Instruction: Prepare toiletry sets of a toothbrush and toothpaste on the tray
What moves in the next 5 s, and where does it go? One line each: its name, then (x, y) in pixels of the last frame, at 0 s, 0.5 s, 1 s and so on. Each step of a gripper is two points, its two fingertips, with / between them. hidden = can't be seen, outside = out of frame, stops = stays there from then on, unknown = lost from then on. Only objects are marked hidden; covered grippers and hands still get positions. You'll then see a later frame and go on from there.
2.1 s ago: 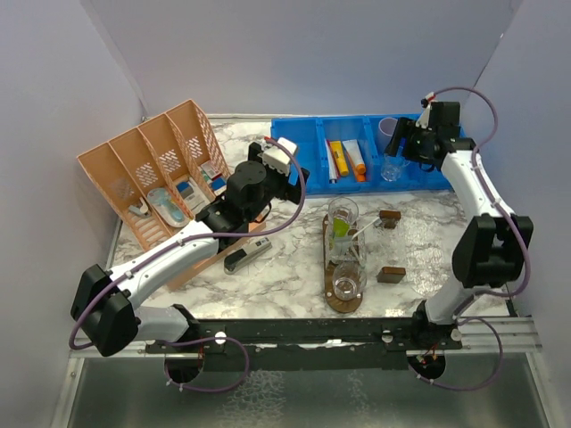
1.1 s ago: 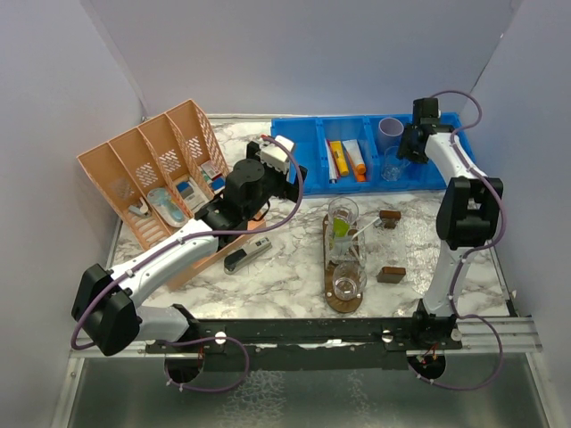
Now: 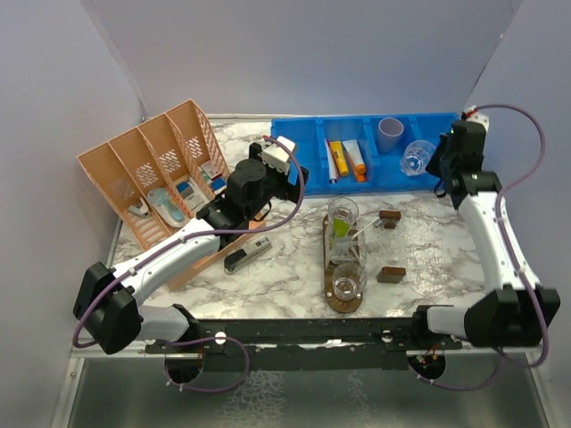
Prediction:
clear plastic cup: (417, 158) (439, 190) (425, 204) (420, 211) stops
robot's right gripper: (436, 161)/(437, 162) (465, 206)/(467, 208) (435, 212)/(437, 213) (437, 218)/(438, 219) (433, 217)/(440, 224) (438, 181)/(465, 203) (413, 155)/(441, 168) (398, 121)/(416, 140) (390, 122)/(405, 142) (389, 134)/(394, 143) (393, 141)/(394, 143)

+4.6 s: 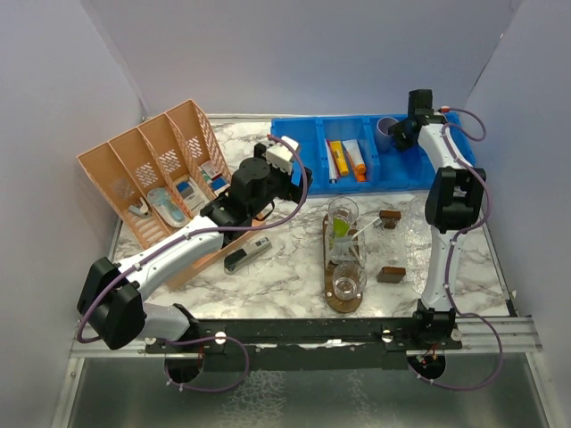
purple cup: (386, 133) (389, 127) (410, 119) (451, 171) (459, 206) (438, 240) (430, 251) (427, 259) (427, 261) stops
robot's right gripper: (390, 136)/(395, 145) (396, 135)/(397, 138) (420, 130)/(422, 132) (465, 180)/(467, 182) (471, 220)/(474, 222) (451, 252)/(453, 254) (439, 263)/(441, 265) (439, 269)/(440, 271) (439, 274)/(441, 276) (440, 264)/(447, 276) (452, 220)/(471, 245)

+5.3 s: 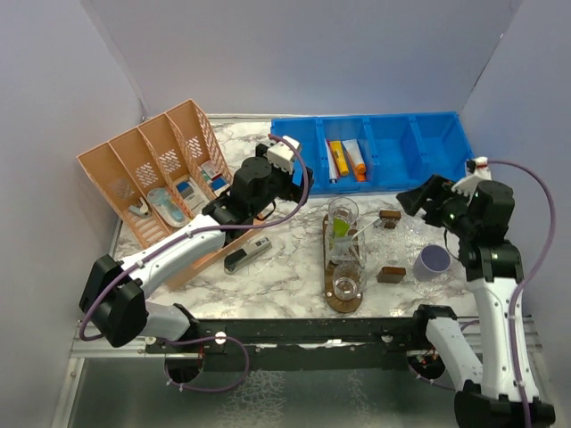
white toothpaste tube with dark cap: (331, 162) (331, 162) (331, 162) (331, 162) (333, 162) (334, 161) (342, 139) (356, 141) (347, 160) (344, 168) (338, 166)
robot's left gripper: (284, 164)/(313, 179) (273, 160)/(303, 173) (269, 159)/(299, 170) (269, 159)/(299, 170) (269, 159)/(299, 170) (269, 159)/(299, 170) (270, 159)/(299, 170) (285, 161)/(312, 174) (317, 164)/(333, 185) (339, 191)/(346, 205) (340, 196)/(344, 203)
robot's right gripper: (399, 195)/(421, 202) (352, 158)/(373, 158) (338, 153)/(352, 153) (327, 139)/(339, 139) (323, 149)/(333, 148) (326, 149)/(328, 149) (335, 125)/(338, 125) (352, 123)/(354, 123) (343, 147)/(345, 147) (339, 157)/(339, 157) (341, 162)/(342, 160)

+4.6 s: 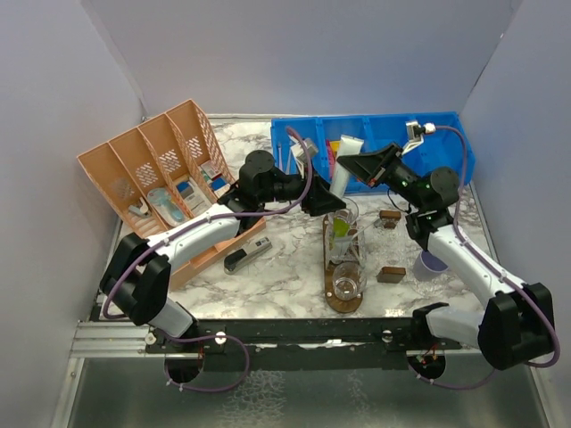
white toothpaste tube with dark cap: (344, 169) (337, 165) (339, 168) (349, 184) (353, 187) (384, 187) (421, 194) (410, 211) (406, 212) (402, 212) (399, 214)
robot's left gripper: (340, 193)/(345, 203) (336, 192)/(340, 199) (332, 191)/(337, 199) (340, 204)/(343, 213) (341, 204)/(344, 214) (326, 178)/(340, 201) (299, 163)/(322, 179) (295, 162)/(319, 177) stops
robot's right gripper: (340, 157)/(340, 157) (340, 166)/(343, 163) (349, 149)/(365, 141) (356, 163)/(369, 155) (362, 167)/(363, 166) (400, 165)/(401, 164) (440, 186)/(442, 186) (420, 198)/(421, 198) (415, 196)/(416, 196) stops

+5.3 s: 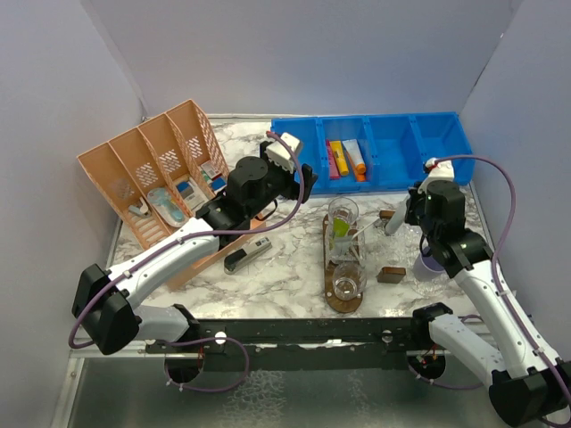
robot's left gripper: (293, 161)/(317, 175) (291, 160)/(316, 174) (290, 160)/(315, 173) (291, 160)/(315, 173) (282, 156)/(308, 168) (277, 157)/(302, 167) (278, 161)/(303, 170) (277, 160)/(302, 169) (276, 160)/(301, 169) (280, 161)/(304, 170) (311, 166)/(327, 179)
robot's right gripper: (410, 201)/(411, 201) (409, 205)/(411, 205) (405, 203)/(414, 204) (406, 186)/(426, 187) (364, 162)/(382, 159) (346, 152)/(361, 149) (348, 162)/(366, 156) (349, 170)/(364, 165) (354, 167)/(361, 165) (360, 157)/(369, 156) (361, 185)/(368, 182)

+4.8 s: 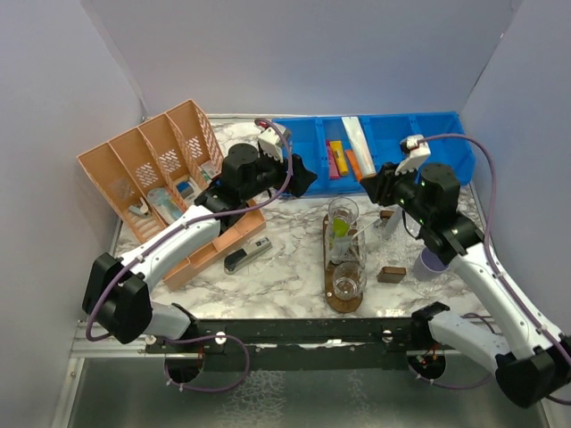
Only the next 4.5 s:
white toothpaste tube with orange cap: (360, 148) (333, 157) (298, 171) (294, 171) (291, 176) (282, 177) (289, 180) (301, 192) (310, 207) (311, 212)
robot's left gripper: (296, 164)/(317, 175) (308, 164)/(323, 180) (268, 151)/(291, 153) (266, 156)/(279, 154) (276, 153)/(277, 153) (284, 154)/(285, 154) (291, 157)/(291, 157) (304, 168)/(304, 169) (316, 189)/(317, 190) (318, 191)/(318, 191)
robot's right gripper: (363, 179)/(371, 177) (343, 189)/(349, 185) (311, 200)/(317, 196) (306, 199)/(312, 195) (300, 206)/(307, 202) (306, 207)/(325, 195) (318, 204)/(344, 190) (312, 202)/(331, 185) (324, 185)/(332, 168) (321, 194)/(321, 187)

